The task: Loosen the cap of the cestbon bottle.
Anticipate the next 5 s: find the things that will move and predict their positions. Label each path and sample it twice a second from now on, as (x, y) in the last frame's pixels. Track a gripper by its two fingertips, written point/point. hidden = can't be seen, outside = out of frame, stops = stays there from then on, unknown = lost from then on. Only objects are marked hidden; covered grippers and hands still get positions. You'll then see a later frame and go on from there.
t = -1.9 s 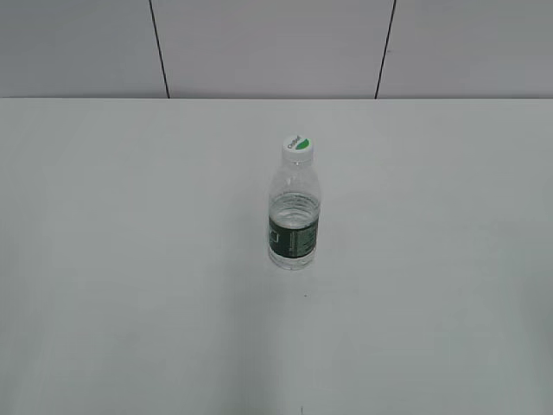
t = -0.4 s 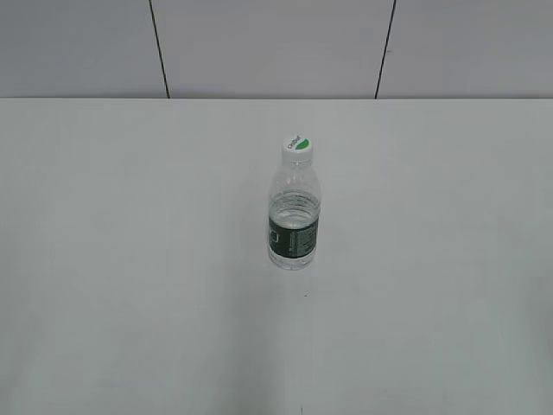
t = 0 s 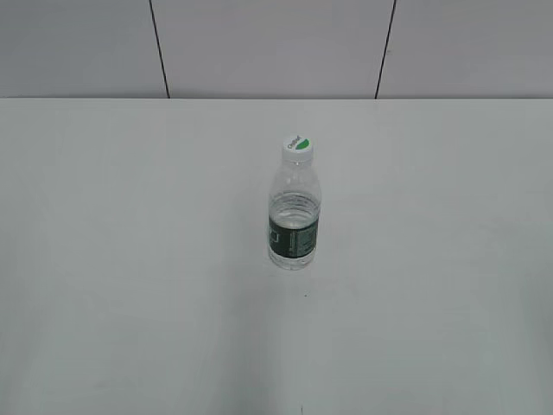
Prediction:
robot's left gripper: outside outside outside outside outside outside outside outside (49, 114)/(86, 122) (143, 164)/(163, 184) (189, 186)/(201, 213)

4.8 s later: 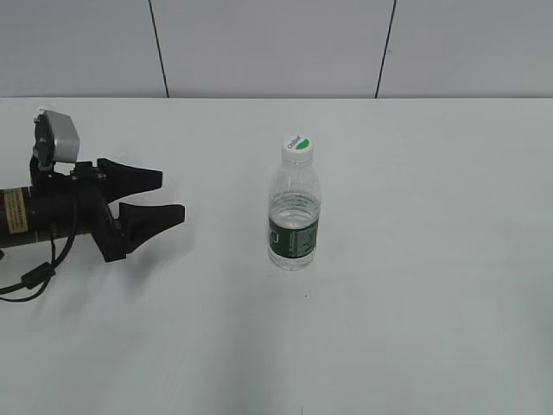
clear water bottle with green label: (295, 210) (295, 210) (295, 210) (295, 210) (295, 210) (295, 212) (296, 216) (298, 220) stops
white and green bottle cap: (297, 148) (297, 148) (297, 148) (297, 148) (298, 149) (299, 150) (300, 153) (302, 158) stops
robot's left gripper: (169, 184)/(182, 208) (234, 187)/(244, 219) (279, 205)/(287, 239) (298, 211)/(310, 244) (300, 215)/(310, 240) (300, 217)/(309, 240) (303, 221)/(311, 244) (305, 228)/(312, 250) stops
robot's right gripper: outside outside outside outside outside outside outside (543, 91)/outside (338, 91)/(372, 81) (300, 146)/(332, 136) (285, 169)/(317, 157)

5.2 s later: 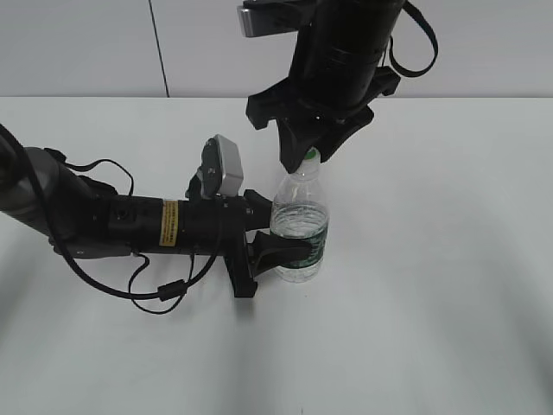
clear water bottle with green label: (300, 221) (300, 221) (299, 219) (299, 218) (299, 218) (299, 218) (299, 218) (298, 213) stops
white and green bottle cap: (304, 160) (304, 160) (300, 141) (298, 105) (325, 93) (398, 106) (549, 166) (501, 190) (443, 223) (421, 233) (421, 236)
robot's left gripper: (305, 228)/(311, 250) (305, 229)/(312, 250) (305, 229)/(311, 250) (305, 228)/(311, 249) (305, 228)/(311, 249) (305, 228)/(311, 249) (305, 228)/(311, 249) (304, 221)/(311, 241) (303, 217)/(310, 237) (303, 217)/(310, 237) (301, 213)/(313, 243)
robot's right gripper: (291, 166)/(316, 156) (302, 172)/(306, 151) (314, 167)/(294, 147) (304, 112)/(290, 87) (285, 94)/(312, 87) (389, 110)/(417, 101) (546, 168)/outside (484, 189)/(510, 187) (421, 230)/(442, 226) (409, 243)/(432, 239) (404, 231)/(445, 224)

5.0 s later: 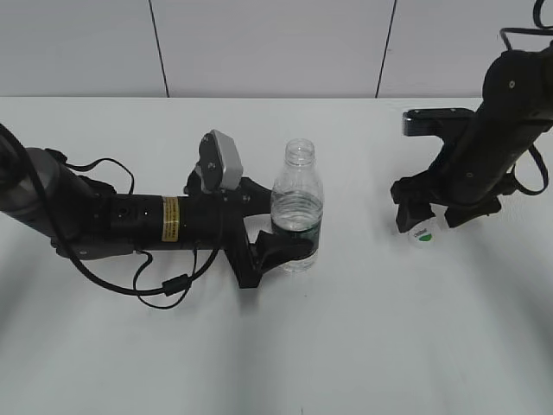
robot's left gripper: (301, 213)/(313, 243) (282, 209)/(293, 245) (216, 174)/(232, 205) (53, 130)/(93, 145) (10, 116)/(55, 128) outside/(18, 146) outside outside outside stops
robot's right gripper: (404, 231)/(445, 224) (415, 200)/(459, 193) (429, 159)/(476, 151) (441, 135)/(490, 126) (518, 110)/outside outside outside outside outside stops

